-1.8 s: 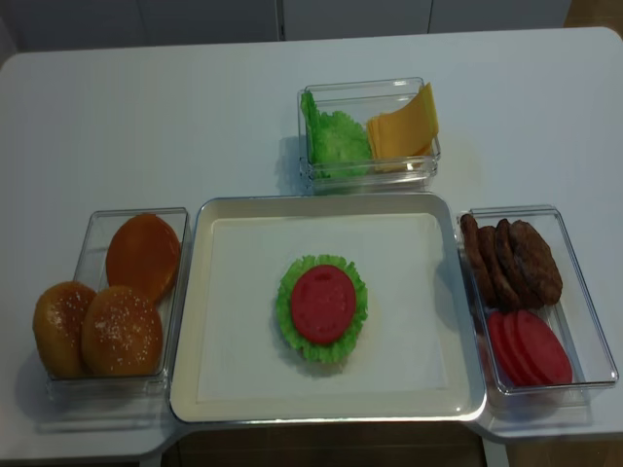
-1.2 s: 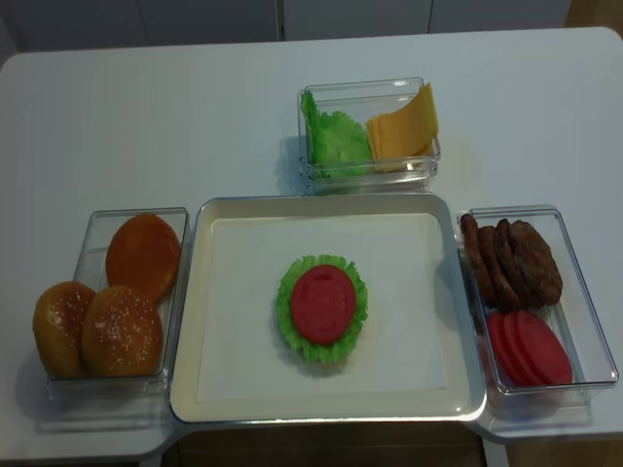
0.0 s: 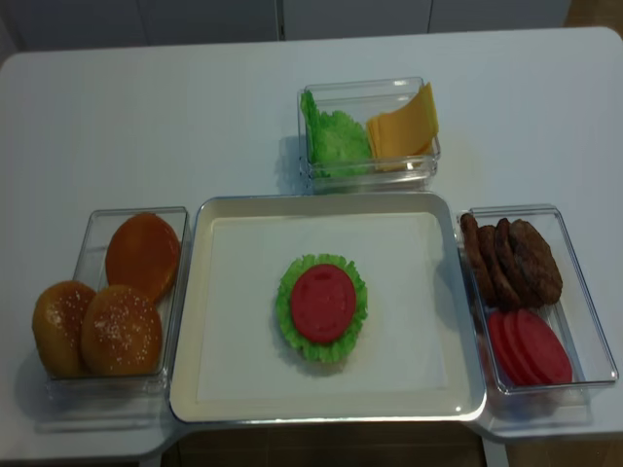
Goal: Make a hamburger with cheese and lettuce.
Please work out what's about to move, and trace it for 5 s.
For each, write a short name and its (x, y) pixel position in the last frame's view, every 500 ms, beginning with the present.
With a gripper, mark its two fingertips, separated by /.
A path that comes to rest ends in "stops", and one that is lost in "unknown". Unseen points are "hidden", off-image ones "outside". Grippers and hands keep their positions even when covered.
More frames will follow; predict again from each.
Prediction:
brown meat patty: (478, 259) (478, 259) (478, 259) (478, 259) (478, 259) (478, 259) (478, 260) (478, 260) (479, 260) (480, 254) (482, 231)
black robot gripper: outside outside outside (477, 223)/(527, 214) (457, 251)/(505, 242) (449, 258)/(497, 248) (455, 256)/(490, 248) (461, 254)/(483, 249) (464, 252)/(481, 248) (467, 244)/(483, 240) (469, 212)/(485, 209)

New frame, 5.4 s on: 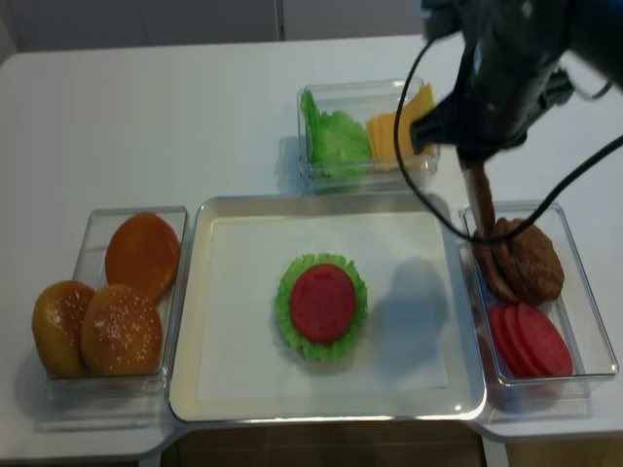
brown meat patty: (481, 196) (456, 159) (372, 228) (357, 253) (345, 272) (342, 274) (339, 277) (334, 286) (328, 296) stops
black robot gripper: (468, 170)/(484, 167) (447, 134)/(463, 130) (352, 221)/(369, 213) (334, 251)/(351, 241) (319, 275)/(337, 261) (312, 280)/(340, 258) (305, 285)/(342, 255) (295, 291)/(339, 259) (289, 293)/(339, 261) (332, 247)/(377, 225) (416, 190)/(461, 186)

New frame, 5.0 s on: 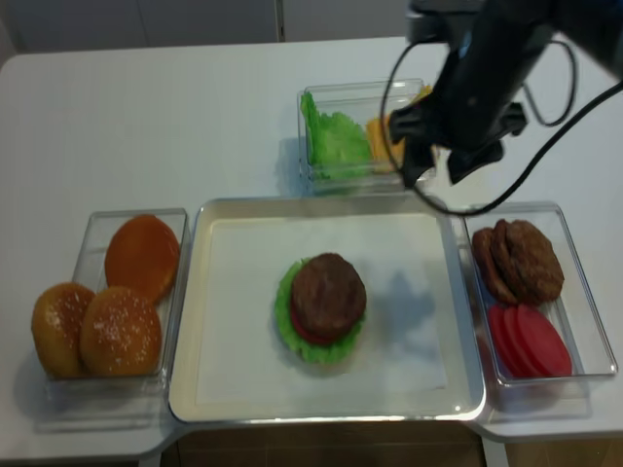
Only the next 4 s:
black robot gripper: (409, 189)/(454, 184) (501, 201)/(550, 206) (579, 226)/(618, 238) outside outside outside outside outside outside

